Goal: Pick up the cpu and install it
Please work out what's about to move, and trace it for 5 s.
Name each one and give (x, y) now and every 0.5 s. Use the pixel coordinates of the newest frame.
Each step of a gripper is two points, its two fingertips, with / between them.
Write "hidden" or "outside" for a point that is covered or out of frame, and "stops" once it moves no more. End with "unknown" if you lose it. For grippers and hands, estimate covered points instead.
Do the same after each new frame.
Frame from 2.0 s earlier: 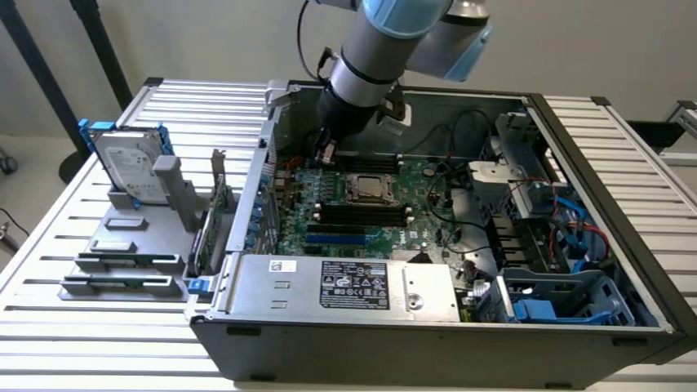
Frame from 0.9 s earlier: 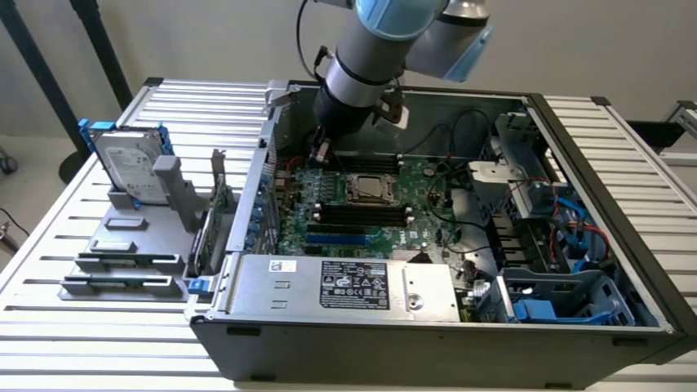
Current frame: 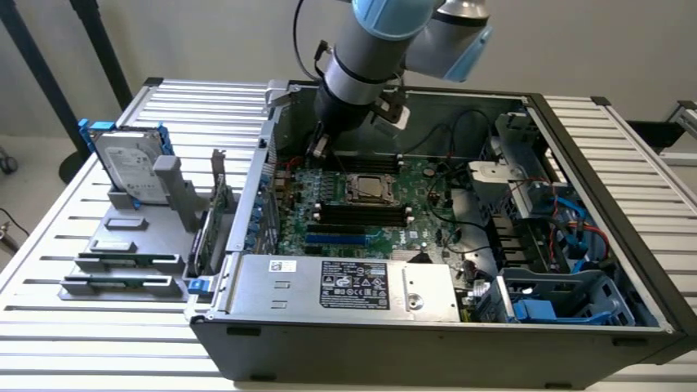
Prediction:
gripper: (318, 160)/(318, 160) (319, 155)/(319, 154) (321, 151)/(321, 151) (323, 149)/(323, 149) (324, 146)/(324, 146) (325, 145)/(325, 145) (326, 145)/(327, 145) (330, 145)/(330, 144) (334, 143)/(335, 143) (341, 143)/(341, 143) (346, 143)/(346, 143)

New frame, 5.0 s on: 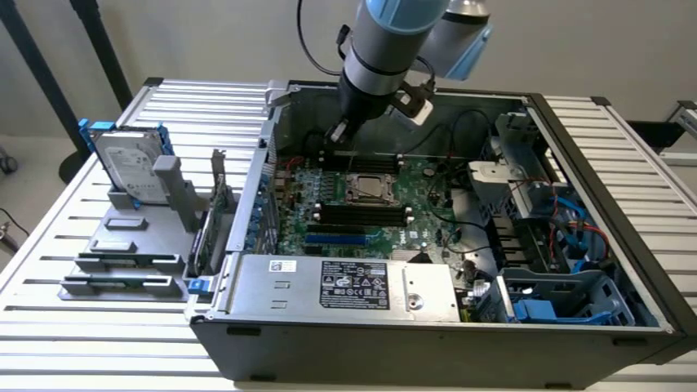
gripper: (346, 143)/(346, 143) (349, 144)/(349, 144) (350, 147)/(350, 147) (351, 152)/(352, 151) (353, 155)/(353, 155) (349, 158)/(349, 158) (348, 160)/(349, 160) stops

